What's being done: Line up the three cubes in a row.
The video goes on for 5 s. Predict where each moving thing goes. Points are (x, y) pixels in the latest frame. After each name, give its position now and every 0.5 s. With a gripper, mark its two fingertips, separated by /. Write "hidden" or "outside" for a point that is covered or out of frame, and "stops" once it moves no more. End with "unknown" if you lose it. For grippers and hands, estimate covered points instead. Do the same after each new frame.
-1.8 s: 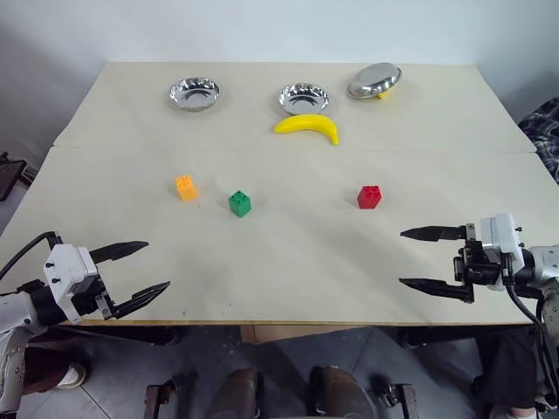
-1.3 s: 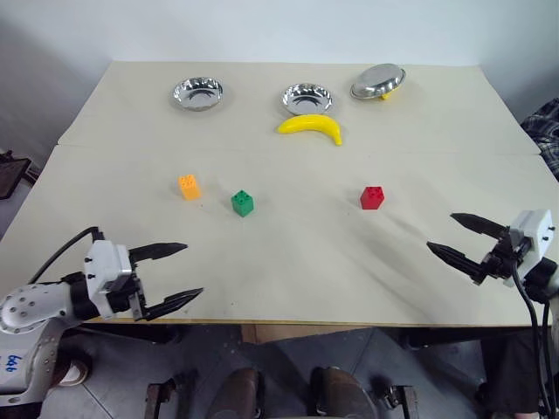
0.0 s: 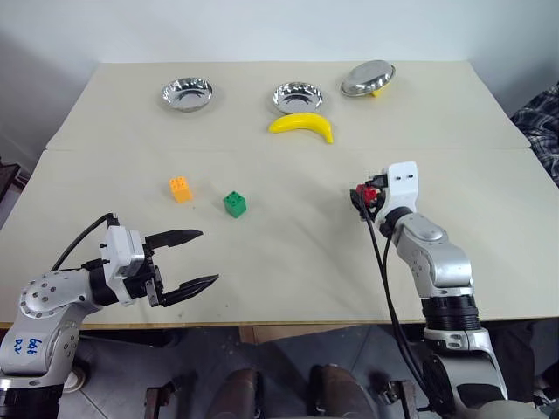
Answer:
red cube: (367, 195) (366, 229) (365, 247) (363, 248) (360, 249) (366, 251) stops
green cube: (235, 204) (232, 205) (228, 206) (229, 206) (230, 205) (238, 204) (241, 203) (241, 203) (240, 201) (278, 231) (307, 244)
left gripper: (204, 233)/(219, 276) (202, 243)/(217, 286) (203, 254)/(215, 298) (191, 247)/(208, 287) (180, 241)/(201, 276) (128, 250)/(163, 267) (167, 217)/(202, 238) (221, 190)/(249, 209) (232, 191)/(254, 201) (284, 223)/(291, 240) (316, 235)/(319, 256)
right gripper: (370, 184)/(352, 190) (361, 219)/(356, 233) (355, 234)/(359, 256) (354, 218)/(358, 251) (353, 203)/(357, 246) (357, 219)/(354, 265) (379, 216)/(367, 259) (381, 214)/(372, 258) (386, 219)/(374, 264) (410, 232)/(394, 277) (433, 247)/(415, 292)

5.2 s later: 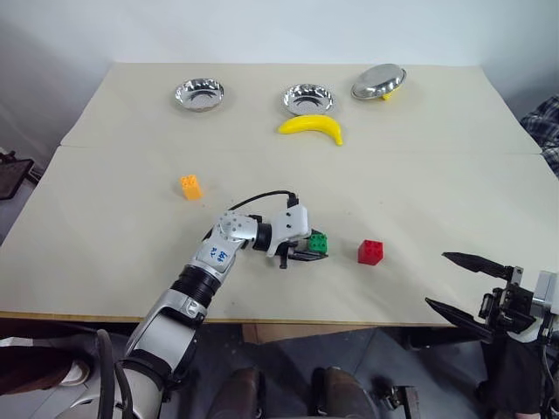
orange cube: (190, 187) (188, 188) (188, 187) (190, 187) (191, 187) (191, 185) (201, 181) (256, 256) (267, 246) stops
left gripper: (324, 235)/(328, 256) (316, 230)/(321, 269) (247, 223)/(263, 249) (172, 215)/(204, 227) (166, 187)/(202, 192) (179, 182)/(206, 182) (191, 177)/(213, 181) (258, 244)/(261, 266) (269, 236)/(272, 256) (259, 228)/(260, 264) (193, 234)/(204, 272)
right gripper: (442, 254)/(425, 299) (432, 251)/(418, 295) (414, 237)/(402, 281) (400, 227)/(389, 270) (397, 224)/(386, 266) (397, 235)/(387, 276) (401, 238)/(390, 279) (441, 257)/(429, 301) (422, 262)/(411, 307) stops

